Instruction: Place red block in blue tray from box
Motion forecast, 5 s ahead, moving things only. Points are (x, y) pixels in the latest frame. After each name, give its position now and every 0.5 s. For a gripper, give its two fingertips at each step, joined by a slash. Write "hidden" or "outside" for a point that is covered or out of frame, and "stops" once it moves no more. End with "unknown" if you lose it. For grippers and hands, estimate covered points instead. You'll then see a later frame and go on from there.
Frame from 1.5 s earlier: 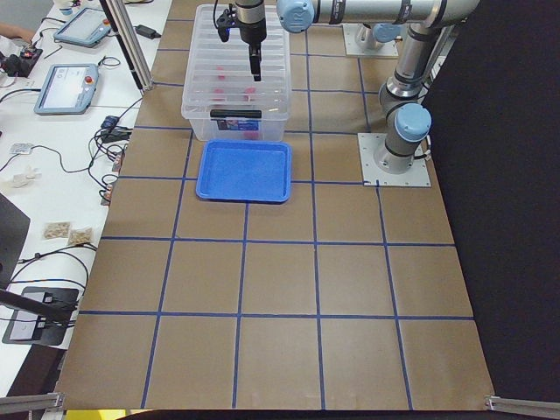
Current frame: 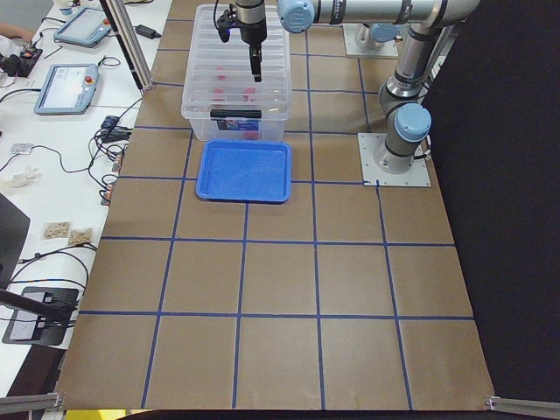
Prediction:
clear plastic box lid: (238, 57) (238, 56) (238, 55) (238, 53) (238, 49) (239, 39) (240, 28) (241, 20) stops
robot's left gripper: (259, 83)/(259, 64) (259, 83)/(259, 65) (259, 84)/(259, 65) (260, 85)/(260, 67) (260, 86)/(261, 68) (260, 87)/(260, 68) (254, 90)/(255, 72) (247, 93)/(251, 76) (245, 100)/(253, 84) (245, 106)/(255, 89) (244, 114)/(253, 99)
robot's right gripper: outside outside outside (240, 7)/outside (241, 8)/outside outside outside outside outside outside outside

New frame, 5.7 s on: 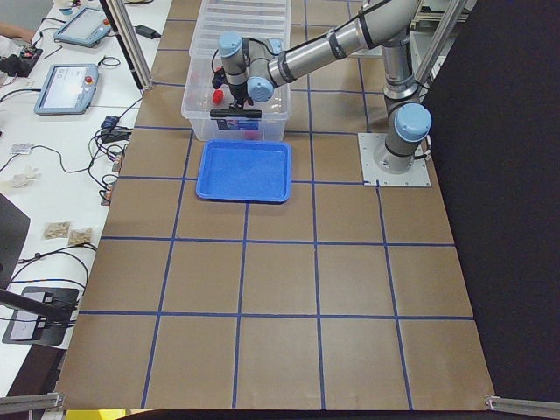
red block: hidden hidden hidden hidden (236, 89) (236, 107) (236, 129) (237, 146) (239, 160) (241, 172) (242, 176)
robot's left gripper: (242, 122)/(251, 107) (241, 126)/(251, 112) (243, 129)/(252, 117) (243, 121)/(246, 117) (236, 101)/(240, 96) (232, 91)/(234, 86) (233, 133)/(234, 127) (239, 157)/(240, 151) (240, 167)/(241, 161) (243, 178)/(244, 172) (244, 181)/(245, 175)

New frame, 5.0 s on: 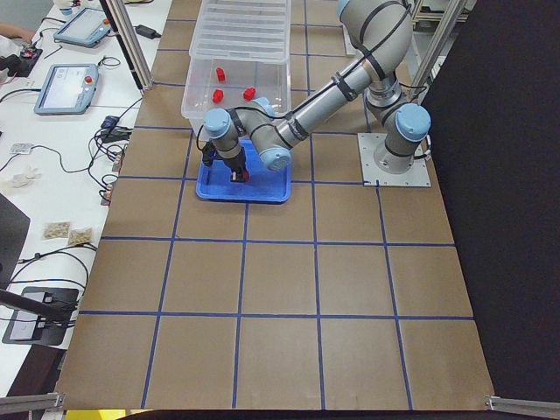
clear plastic box lid: (242, 18) (242, 19) (241, 21) (240, 31) (239, 42) (238, 53) stops
robot's left gripper: (244, 181)/(245, 175) (245, 181)/(246, 175) (242, 185)/(245, 168) (236, 173)/(240, 152) (235, 141)/(238, 119) (241, 99)/(241, 78) (252, 84)/(252, 65) (258, 85)/(258, 67) (259, 85)/(259, 67) stops
robot's right gripper: outside outside outside outside outside (238, 7)/outside (235, 4)/outside outside outside stops

